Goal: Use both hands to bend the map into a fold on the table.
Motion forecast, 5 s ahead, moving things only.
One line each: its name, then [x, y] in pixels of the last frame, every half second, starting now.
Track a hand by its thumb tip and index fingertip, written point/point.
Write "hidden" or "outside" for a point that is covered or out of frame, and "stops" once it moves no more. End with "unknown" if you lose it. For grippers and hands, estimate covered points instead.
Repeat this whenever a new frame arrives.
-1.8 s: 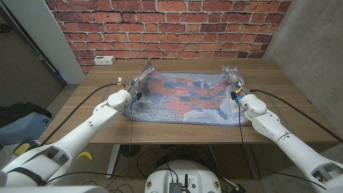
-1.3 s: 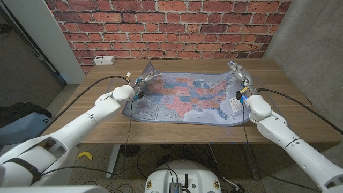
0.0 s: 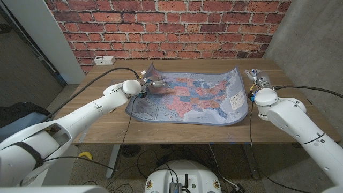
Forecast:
laminated US map: [188, 98] [188, 98] [188, 98] [188, 98] [187, 99] [194, 96] [202, 92] [212, 89] [217, 88] [215, 90] [211, 92]
left robot hand: [163, 84]/[167, 84] [165, 87]/[167, 83] [168, 90]/[169, 83] [168, 91]/[170, 84] [168, 91]/[170, 84] [168, 91]/[170, 84] [168, 91]/[171, 84] [170, 90]/[174, 83] [171, 90]/[175, 84] [172, 91]/[175, 86] [172, 92]/[176, 87]
right robot hand: [245, 71]/[254, 70] [242, 77]/[251, 77] [236, 81]/[245, 81] [236, 83]/[242, 83] [236, 84]/[240, 84] [243, 78]/[247, 77] [251, 72]/[257, 69] [266, 64]/[271, 59] [268, 61]/[273, 56] [256, 59]/[262, 56] [242, 59]/[245, 56]

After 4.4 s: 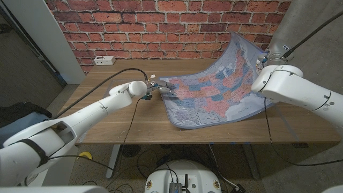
laminated US map: [215, 89] [212, 92] [209, 95] [206, 97] [204, 97] [201, 99] [199, 99] stops
left robot hand: [171, 91]/[175, 86] [172, 92]/[176, 87] [172, 92]/[176, 87] [172, 92]/[176, 87] [172, 92]/[176, 87] [172, 93]/[176, 87] [172, 93]/[176, 88] [171, 94]/[175, 88] [169, 95]/[174, 88] [166, 87]/[170, 82] [165, 80]/[167, 74]
right robot hand: [259, 59]/[265, 56] [245, 59]/[249, 56] [236, 63]/[238, 60] [229, 68]/[229, 65] [217, 73]/[218, 71] [203, 78]/[205, 78] [195, 79]/[198, 81] [190, 78]/[193, 82] [185, 82]/[189, 87] [182, 87]/[184, 93] [179, 92]/[181, 99]

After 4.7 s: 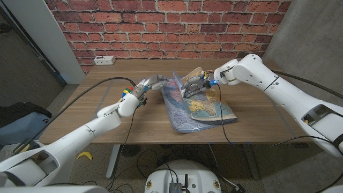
left robot hand: [165, 84]/[169, 80] [165, 78]/[165, 71] [166, 76]/[165, 68] [167, 78]/[167, 72] [167, 82]/[169, 77] [166, 85]/[170, 81] [166, 86]/[169, 79] [167, 84]/[169, 77] [165, 85]/[167, 82] [164, 86]/[167, 84] [164, 87]/[167, 85]
right robot hand: [181, 89]/[183, 95] [178, 94]/[179, 102] [175, 98]/[177, 107] [173, 102]/[174, 111] [170, 104]/[171, 113] [168, 105]/[169, 114] [166, 105]/[167, 114] [166, 104]/[166, 114] [166, 103]/[167, 114] [169, 97]/[171, 105] [173, 90]/[175, 95]

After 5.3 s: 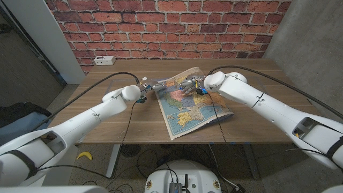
right robot hand: [178, 85]/[180, 90] [187, 84]/[190, 86] [190, 81]/[193, 80] [189, 82]/[194, 78] [191, 82]/[195, 78] [192, 82]/[197, 78] [193, 83]/[198, 78] [193, 83]/[198, 78] [193, 84]/[198, 78] [195, 84]/[200, 79] [199, 90]/[204, 85]

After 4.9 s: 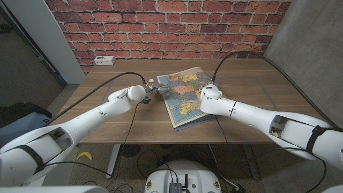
left robot hand: [170, 89]/[173, 88] [171, 89]/[173, 88] [171, 89]/[173, 87] [171, 89]/[173, 87] [171, 89]/[174, 87] [171, 89]/[174, 88] [171, 89]/[174, 88] [171, 90]/[173, 88] [170, 90]/[173, 88] [170, 90]/[174, 88] [170, 85]/[174, 80]
right robot hand: [199, 89]/[204, 84] [200, 94]/[205, 88] [200, 95]/[206, 88] [202, 90]/[209, 84] [205, 92]/[213, 85] [206, 97]/[215, 92] [206, 102]/[215, 98] [206, 102]/[216, 97] [206, 103]/[216, 97] [207, 102]/[216, 97] [204, 91]/[214, 86]

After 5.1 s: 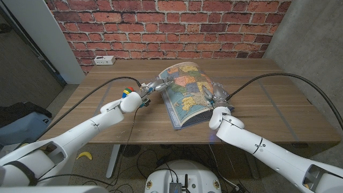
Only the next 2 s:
left robot hand: [169, 84]/[174, 78] [166, 78]/[170, 71] [164, 71]/[165, 65] [158, 70]/[159, 62] [152, 71]/[152, 61]
right robot hand: [204, 88]/[214, 83] [204, 78]/[213, 72] [206, 67]/[212, 64] [207, 63]/[211, 59] [210, 65]/[209, 55]

